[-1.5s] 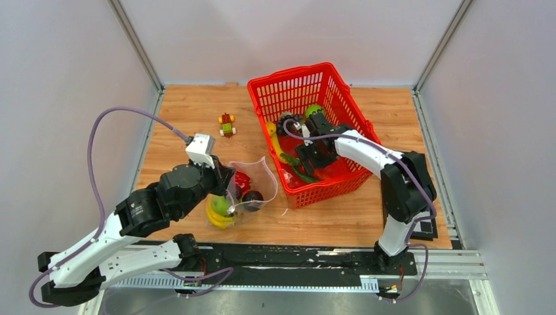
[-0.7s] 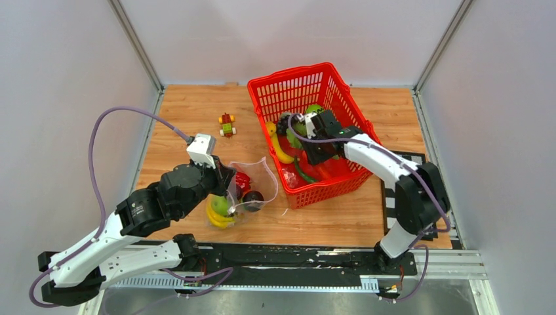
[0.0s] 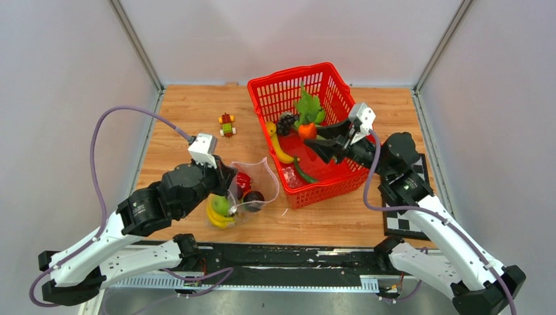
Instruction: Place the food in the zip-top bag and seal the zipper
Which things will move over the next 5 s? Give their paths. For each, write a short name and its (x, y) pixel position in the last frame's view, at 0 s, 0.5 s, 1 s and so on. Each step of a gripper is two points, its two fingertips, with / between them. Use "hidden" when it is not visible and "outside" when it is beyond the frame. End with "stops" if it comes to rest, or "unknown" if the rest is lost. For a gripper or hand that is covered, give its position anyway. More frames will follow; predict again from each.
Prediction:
clear zip-top bag: (242, 193) (242, 193) (242, 193) (242, 193) (242, 196) (241, 199) (241, 202) (240, 204) (238, 205) (238, 206) (243, 202)
orange toy carrot with green leaves: (308, 125) (287, 146) (266, 167) (246, 188) hidden hidden hidden hidden hidden (239, 190) (242, 190)
yellow banana bunch: (219, 215) (223, 214) (227, 213) (232, 212) (230, 212) (228, 211) hidden hidden hidden (230, 234) (234, 230)
green apple: (222, 204) (226, 204) (230, 204) (234, 204) hidden hidden hidden hidden hidden (231, 219) (235, 217)
dark purple round fruit: (253, 201) (255, 202) (256, 203) (258, 204) (253, 210) (248, 217) (244, 223) (247, 218) (251, 213) (255, 207) (257, 210)
robot's left gripper: (237, 170)/(237, 170) (240, 172)/(240, 172) (237, 174)/(237, 174) (237, 177)/(237, 177) (233, 174)/(233, 174) (234, 174)/(234, 174) (234, 176)/(234, 176) (224, 173)/(224, 173) (220, 173)/(220, 173) (220, 171)/(220, 171) (227, 171)/(227, 171)
robot's right gripper: (304, 140)/(310, 130) (261, 185)/(260, 170) (256, 200)/(252, 188) (252, 193)/(249, 181) (257, 202)/(252, 178) (248, 198)/(248, 198) (230, 203)/(230, 202) (226, 193)/(227, 190) (229, 187)/(230, 184) (235, 185)/(240, 172) (244, 192)/(250, 178)

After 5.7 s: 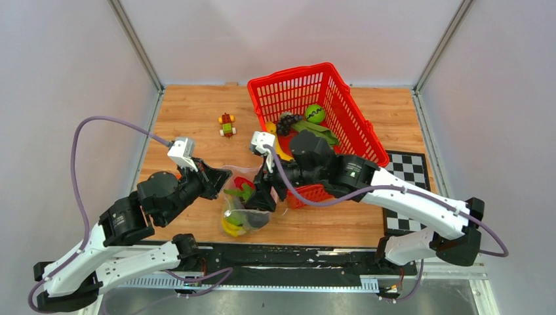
clear zip-top bag: (247, 200) (240, 197) (237, 198) (237, 196) (238, 193) (240, 190) (243, 186) (245, 192) (248, 209) stops
orange toy carrot with green leaves: (244, 191) (241, 191) hidden hidden (242, 182) (238, 180) (232, 176) (233, 182) (237, 204) (237, 206) (243, 198)
yellow banana bunch: (232, 226) (223, 218) (224, 219) (223, 219) (223, 219) (233, 220) (254, 221) (261, 218) hidden hidden (261, 232)
green apple: (235, 215) (226, 208) (226, 208) (226, 209) (226, 210) (232, 210) (243, 210) (248, 214) (252, 231) (251, 232) (252, 227)
red toy fruit: (242, 184) hidden hidden hidden (233, 184) (244, 183) (263, 181) (257, 189) (233, 219) hidden (241, 204)
dark purple round fruit: (257, 217) (248, 211) (248, 206) (248, 204) (247, 203) (242, 201) (233, 198) (237, 203) (257, 224) (261, 221) (264, 215)
small orange pumpkin: hidden hidden hidden hidden hidden hidden (256, 194) (256, 197) (258, 207) (256, 206) (259, 202)
robot's left gripper: (231, 171)/(231, 171) (232, 171)/(232, 171) (236, 172)/(236, 172) (228, 169)/(228, 169) (221, 166)/(221, 166) (219, 166)/(219, 166) (201, 160)/(212, 161) (189, 163)/(203, 165) (205, 159)/(222, 169) (229, 171)/(243, 188) (225, 160)/(244, 181)
robot's right gripper: (246, 204)/(252, 184) (246, 200)/(247, 197) (235, 197)/(235, 196) (233, 206)/(238, 195) (258, 193)/(264, 177) (254, 186)/(260, 181) (239, 167)/(240, 166) (241, 171)/(241, 171) (245, 184)/(244, 183) (246, 188)/(245, 187) (248, 190)/(248, 190)

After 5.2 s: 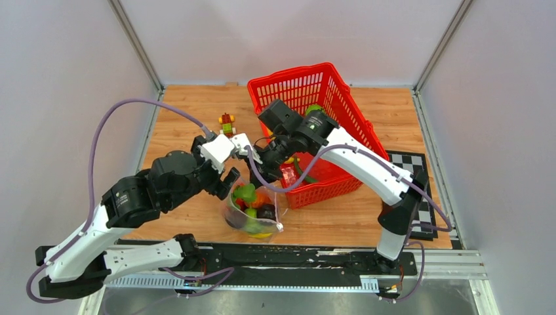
clear zip-top bag: (254, 209) (253, 207) (253, 204) (250, 201) (244, 199) (241, 199) stops
orange toy carrot with green leaves: (245, 196) (242, 197) (240, 198) (241, 194) (244, 191) (246, 190) (245, 191) (241, 183) (235, 174) (235, 187) (235, 200)
yellow banana bunch: (261, 232) (266, 230) (269, 228) (258, 226) (247, 228) (242, 229) stops
green apple: (253, 225) (254, 227) (254, 228) (248, 225) (240, 223) (236, 221) stops
red toy fruit: (241, 204) hidden hidden hidden (228, 191) (229, 190) (230, 190) (229, 190) (230, 190) (232, 189) (234, 188)
dark purple round fruit: (266, 213) (264, 219) (262, 223) (257, 219) (253, 217) stops
small orange pumpkin: (260, 200) (259, 203) (258, 204) (254, 201) (248, 201) stops
robot's left gripper: (218, 156)/(239, 175) (223, 164)/(241, 180) (227, 168)/(242, 181) (234, 177)/(234, 177) (224, 167)/(224, 167) (231, 164)/(231, 164) (230, 164)/(230, 164) (228, 164)/(228, 164) stops
robot's right gripper: (251, 189)/(250, 188) (249, 182)/(249, 182) (247, 179)/(247, 178) (246, 176)/(246, 176) (249, 174)/(251, 153) (243, 194)/(246, 176) (247, 201)/(251, 180) (252, 187)/(253, 186) (249, 174)/(249, 173) (245, 214)/(246, 190) (245, 199)/(245, 196)

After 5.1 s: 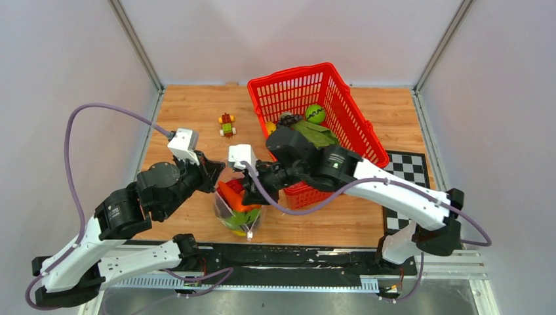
clear zip-top bag: (239, 202) (239, 200) (236, 198) (238, 198) (237, 198) (235, 196) (231, 194) (227, 191) (225, 190) stops
orange toy carrot with green leaves: (235, 202) (239, 199) (235, 191) (236, 194) (236, 196) (236, 196) (235, 194) (230, 192) (227, 190) stops
yellow banana bunch: (242, 229) (241, 228) (239, 224) (240, 224) (239, 224) (238, 224) (235, 223) (230, 220) (227, 218) stops
green apple: (235, 221) (234, 220) (233, 214) (233, 216) (232, 216) (231, 215) (228, 214) (223, 211) (220, 209) stops
red toy fruit: (235, 188) (230, 188) (224, 185) (225, 185) (225, 185) (225, 184) (221, 183) (215, 181) (212, 179) stops
dark purple round fruit: (250, 218) (251, 216) (251, 210) (250, 212) (249, 212) (247, 211) (244, 209) (239, 207) (237, 205) stops
small orange pumpkin: (247, 200) hidden hidden hidden hidden (240, 190) (236, 188) (231, 186) (229, 184) stops
robot's left gripper: (225, 163)/(225, 163) (223, 164)/(223, 164) (216, 162)/(216, 162) (221, 162)/(221, 162) (216, 164)/(216, 164) (215, 162)/(215, 162) (207, 160)/(207, 160) (205, 157)/(205, 157) (202, 155)/(202, 155) stops
robot's right gripper: (243, 203)/(243, 200) (249, 217)/(249, 216) (247, 207)/(249, 202) (243, 197)/(246, 188) (250, 207)/(251, 203) (243, 194)/(248, 181) (263, 205)/(271, 185) (249, 219)/(263, 200) (239, 222)/(256, 205) (237, 224)/(255, 208) (240, 212)/(244, 209)

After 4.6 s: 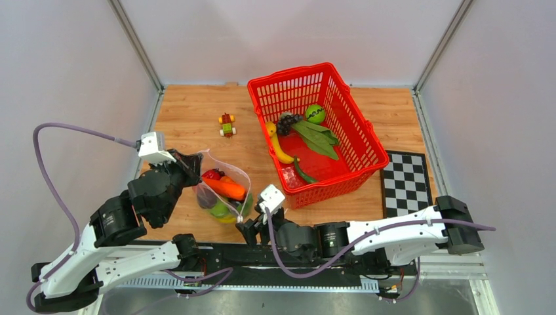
clear zip-top bag: (223, 189) (223, 187) (229, 188) (244, 195) (252, 208) (254, 220) (255, 221) (257, 220) (258, 216) (254, 211) (252, 210)
orange toy carrot with green leaves: (226, 190) (228, 187) (235, 185) (244, 188) (244, 200) (248, 212) (250, 213) (253, 212) (255, 211) stops
yellow banana bunch: (227, 218) (227, 215) (230, 217) (250, 224) (283, 230) (286, 240) (286, 240) (287, 239) (284, 234) (278, 223) (276, 225)
green apple: (219, 208) (221, 206) (227, 208) (249, 216) (275, 225) (280, 234) (282, 234) (283, 233) (282, 227) (276, 216) (275, 216)
red toy fruit: (211, 178) (210, 177) (213, 183) (231, 205) (251, 232) (255, 245) (257, 245) (258, 245) (258, 243) (258, 241) (258, 237)
dark purple round fruit: (235, 204) (237, 202) (243, 202) (257, 205) (271, 206) (278, 212) (280, 213) (281, 212) (278, 207) (269, 201) (272, 199)
small orange pumpkin: (227, 183) (226, 181) (225, 180) hidden hidden hidden hidden hidden hidden hidden (247, 207)
robot's left gripper: (201, 153)/(201, 153) (202, 153)/(202, 153) (195, 154)/(204, 152) (174, 144)/(201, 145) (188, 137)/(217, 153) (238, 154)/(255, 182) (243, 163)/(255, 186) (249, 178)/(249, 178) (253, 181)/(253, 181) (251, 175)/(251, 175) (254, 177)/(254, 177)
robot's right gripper: (237, 224)/(254, 208) (240, 210)/(242, 208) (247, 202)/(249, 200) (264, 184)/(265, 182) (252, 190)/(251, 187) (266, 196)/(266, 193) (268, 197)/(268, 195) (271, 192)/(271, 189) (274, 187)/(275, 184) (280, 180)/(281, 176) (283, 182)/(285, 169)

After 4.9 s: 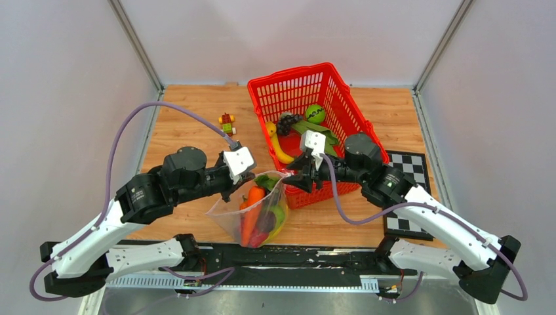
robot's left gripper: (254, 177)/(254, 177) (255, 176)/(255, 176) (254, 176)/(254, 176) (254, 176)/(254, 176) (260, 163)/(269, 183) (289, 166)/(293, 185) (286, 167)/(290, 181) (287, 171)/(290, 181) (288, 177)/(288, 177) (273, 178)/(273, 178) (256, 183)/(256, 183)
robot's right gripper: (282, 180)/(285, 168) (285, 188)/(285, 176) (284, 183)/(284, 179) (285, 182)/(285, 180) (283, 183)/(283, 182) (283, 182)/(283, 182) stops

